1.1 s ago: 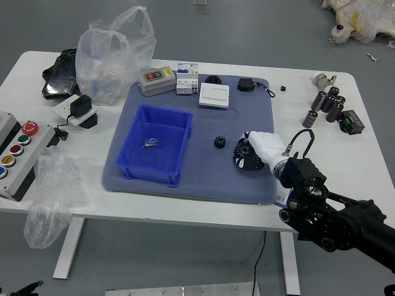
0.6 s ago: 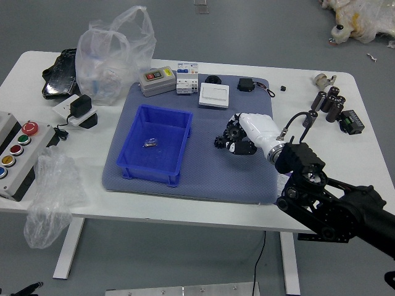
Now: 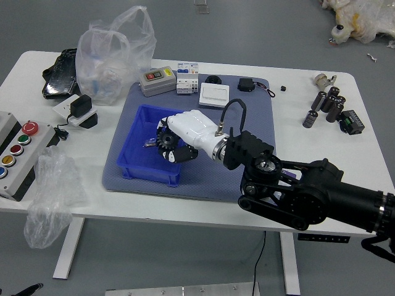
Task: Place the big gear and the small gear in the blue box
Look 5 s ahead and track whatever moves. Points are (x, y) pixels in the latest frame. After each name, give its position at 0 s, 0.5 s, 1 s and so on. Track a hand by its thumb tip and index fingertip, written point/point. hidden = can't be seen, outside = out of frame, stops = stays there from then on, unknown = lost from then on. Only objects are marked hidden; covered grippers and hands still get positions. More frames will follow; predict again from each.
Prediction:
big black gear: (167, 141) (161, 160) stops
small black gear: hidden hidden (220, 142) (220, 142) (220, 142) (220, 142) (220, 142) (220, 143) (219, 140) (203, 129) (160, 145)
white and black robot hand: (164, 154)/(158, 136) (164, 160)/(151, 129) (200, 125)/(198, 94) (211, 144)/(210, 125) (214, 147)/(213, 139) (215, 142)/(212, 130) (210, 148)/(210, 119) (208, 156)/(213, 127) (215, 146)/(214, 135) (199, 137)/(196, 123) (159, 156)/(150, 140)

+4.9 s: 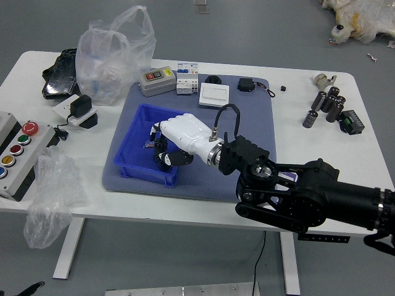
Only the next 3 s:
small black gear: (160, 144) (158, 151) (157, 167) stops
white and black robot hand: (160, 155)/(151, 139) (157, 160)/(147, 145) (160, 151)/(152, 137) (186, 127)/(183, 113) (246, 90)/(251, 75) (321, 103)/(302, 102) (320, 129)/(295, 129)

